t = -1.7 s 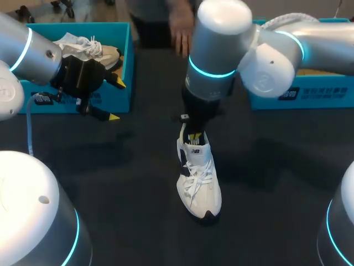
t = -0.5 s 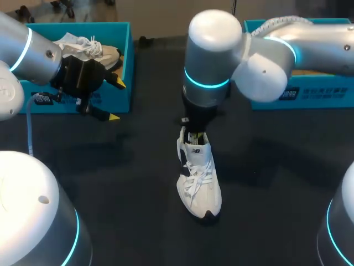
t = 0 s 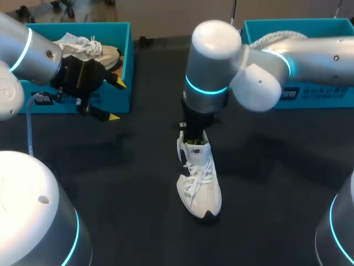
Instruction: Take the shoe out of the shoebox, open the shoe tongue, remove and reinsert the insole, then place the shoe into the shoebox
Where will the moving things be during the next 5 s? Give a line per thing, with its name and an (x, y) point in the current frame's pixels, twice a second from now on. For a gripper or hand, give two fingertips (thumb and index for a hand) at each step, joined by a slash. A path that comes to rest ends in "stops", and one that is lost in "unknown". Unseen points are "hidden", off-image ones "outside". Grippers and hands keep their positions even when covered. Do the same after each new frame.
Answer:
robot's right gripper: (191, 142)/(191, 142) (191, 140)/(191, 140) (187, 144)/(187, 144) (190, 147)/(190, 147) (197, 145)/(197, 145) (195, 150)/(195, 150) (186, 152)/(205, 150) (184, 153)/(212, 150) (184, 157)/(214, 155) (183, 155)/(213, 153) (182, 160)/(215, 159)

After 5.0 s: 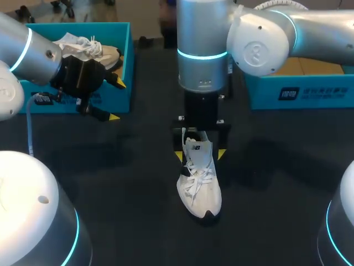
human hand: (161, 27)/(167, 33) (135, 24)/(144, 31) outside outside outside outside outside (19, 11)/(15, 20) outside outside (98, 11)/(92, 19)
robot's right gripper: (183, 160)/(216, 158) (189, 162)/(206, 161) (194, 154)/(202, 153) (191, 152)/(203, 151) (197, 150)/(207, 148) (196, 145)/(207, 144) (195, 143)/(204, 141) (194, 130)/(208, 122) (191, 138)/(209, 116) (193, 136)/(203, 113) (192, 130)/(197, 106)

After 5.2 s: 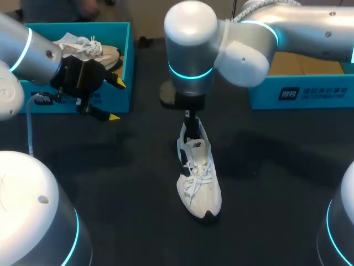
white sneaker: (199, 170) (199, 170) (202, 167) (204, 155) (205, 136) (213, 124) (230, 113) (260, 95) (274, 89) (293, 78) (316, 62)
human hand: (98, 11)/(92, 19) (176, 18)/(171, 31) (193, 16)/(187, 27) outside outside outside outside outside outside outside outside
robot's right gripper: (193, 133)/(195, 108) (195, 134)/(194, 113) (196, 129)/(196, 125) (195, 113)/(196, 109) (196, 87)/(196, 82) (194, 81)/(195, 76) (209, 73)/(209, 68) (251, 51)/(251, 46) (257, 51)/(257, 47) (281, 40)/(282, 36) (312, 25)/(312, 22)

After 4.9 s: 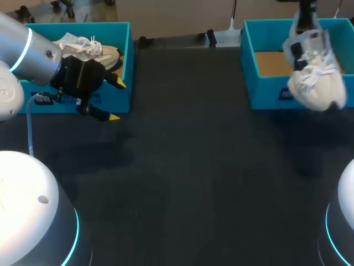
white sneaker: (314, 63) (326, 60) (339, 56) (352, 53) (341, 48) (331, 43) (324, 40) (319, 37) (318, 38) (317, 37) (318, 40)
human hand: outside outside outside (216, 23)/(218, 30) (143, 20)/(147, 27) (71, 17)/(76, 24) outside outside outside outside outside
robot's right gripper: (305, 28)/(305, 25) (317, 22)/(317, 18) (324, 21)/(324, 17) outside outside outside outside outside outside outside outside

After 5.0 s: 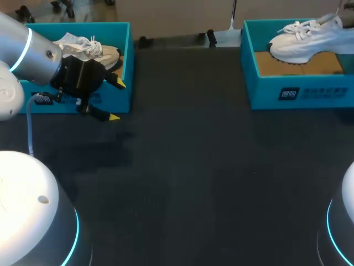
white sneaker: (318, 40) (316, 42) (315, 44) (314, 47) (314, 51) (314, 55) (313, 58) (312, 63) (311, 71) (311, 76) (311, 80)
robot's right gripper: outside outside outside outside outside outside outside outside outside (352, 77)/outside (349, 82)/outside

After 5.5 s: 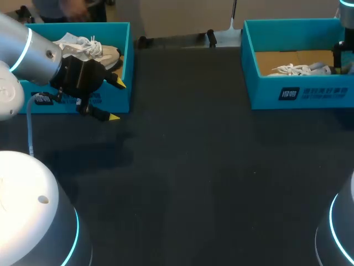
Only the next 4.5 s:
human hand: (89, 16)/(84, 24) (170, 24)/(165, 32) (189, 47)/(185, 54) (178, 39)/(180, 47) outside outside outside outside outside outside
robot's left gripper: (123, 90)/(118, 117) (123, 90)/(118, 117) (123, 90)/(118, 117) (107, 74)/(98, 102) (98, 61)/(80, 85) (98, 64)/(74, 79) (94, 61)/(69, 73) (78, 57)/(53, 56) (77, 57)/(53, 52) (63, 48)/(38, 45)
robot's right gripper: (342, 73)/outside (334, 60)/outside stops

